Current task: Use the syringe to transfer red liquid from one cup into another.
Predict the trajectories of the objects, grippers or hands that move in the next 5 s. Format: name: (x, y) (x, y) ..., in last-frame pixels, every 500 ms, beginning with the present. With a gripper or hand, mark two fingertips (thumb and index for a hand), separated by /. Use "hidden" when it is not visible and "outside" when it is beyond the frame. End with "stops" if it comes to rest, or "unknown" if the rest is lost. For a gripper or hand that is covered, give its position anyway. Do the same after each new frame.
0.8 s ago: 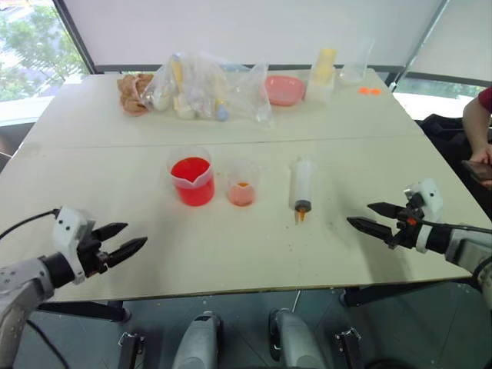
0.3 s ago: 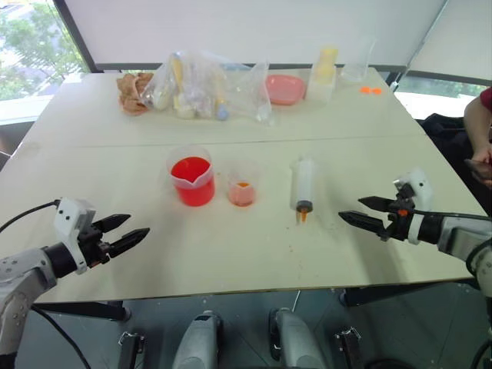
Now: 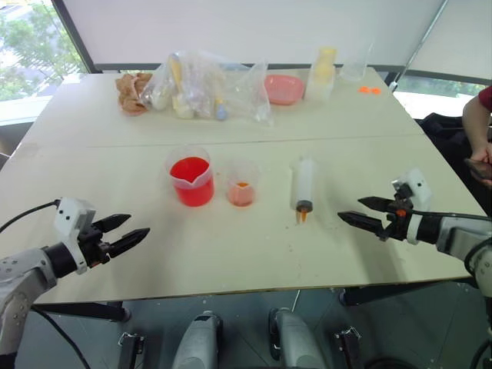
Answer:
clear syringe with orange tip: (304, 185) (304, 185) (298, 184) (294, 184) (231, 92) (197, 84) (185, 127) (181, 130) (180, 134) (181, 135) (180, 130)
left gripper: (131, 215)/(150, 229) (136, 192)/(152, 211) (143, 184)/(159, 206) (147, 189)/(162, 211) (124, 195)/(140, 213) (110, 170)/(129, 187) (95, 101)/(121, 121) (135, 63)/(158, 90) (153, 65)/(172, 97) (168, 83)/(171, 96) (167, 78)/(166, 87)
right gripper: (337, 214)/(357, 200) (323, 180)/(331, 176) (300, 181)/(308, 176) (284, 182)/(291, 176) (218, 90)/(240, 81) (183, 83)/(209, 73) (173, 128)/(195, 119) (171, 132)/(192, 122) (170, 138)/(190, 128) stops
human hand on the left: (486, 161)/(490, 159) outside outside (480, 159)/(472, 160) (481, 156)/(473, 158) (483, 156)/(476, 158) stops

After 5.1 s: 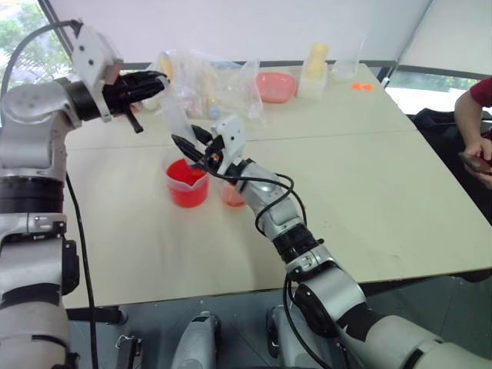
clear syringe with orange tip: (180, 129) (171, 131) (161, 133) (168, 101) (178, 65) (211, 86) (226, 101) (234, 114) (234, 117) (230, 125) (258, 85)
left gripper: (166, 75)/(165, 85) (137, 64)/(150, 88) (108, 53)/(135, 91) (115, 77)/(139, 106) (123, 103)/(145, 125) (155, 83)/(174, 107) (192, 40)/(212, 67) (219, 36)/(233, 61) (237, 60)/(237, 68) (234, 75)/(234, 83) (229, 58)/(241, 81)
right gripper: (171, 135)/(191, 125) (163, 139)/(181, 127) (154, 142)/(172, 129) (157, 105)/(179, 95) (162, 61)/(190, 56) (198, 88)/(225, 84) (214, 102)/(238, 98) (222, 115)/(244, 111) (222, 118)/(244, 115) (218, 127)/(241, 123) (244, 82)/(271, 81)
human hand on the left: (487, 158)/(479, 159) (488, 159)/(479, 160) (488, 160)/(480, 160) (486, 159)/(478, 159) (482, 158)/(476, 159) (482, 156)/(476, 158) (481, 156)/(474, 157) (483, 157)/(475, 158) (482, 158)/(474, 158) (482, 158)/(474, 158) (477, 156)/(470, 157)
human hand on the right: (490, 171)/(467, 168) (490, 172)/(467, 169) (490, 172)/(467, 169) (490, 172)/(467, 169) (490, 172)/(466, 168) (490, 171)/(466, 168) (490, 169)/(464, 167) (490, 169)/(464, 166) (490, 168)/(462, 165) (490, 168)/(462, 165) (489, 164)/(457, 158)

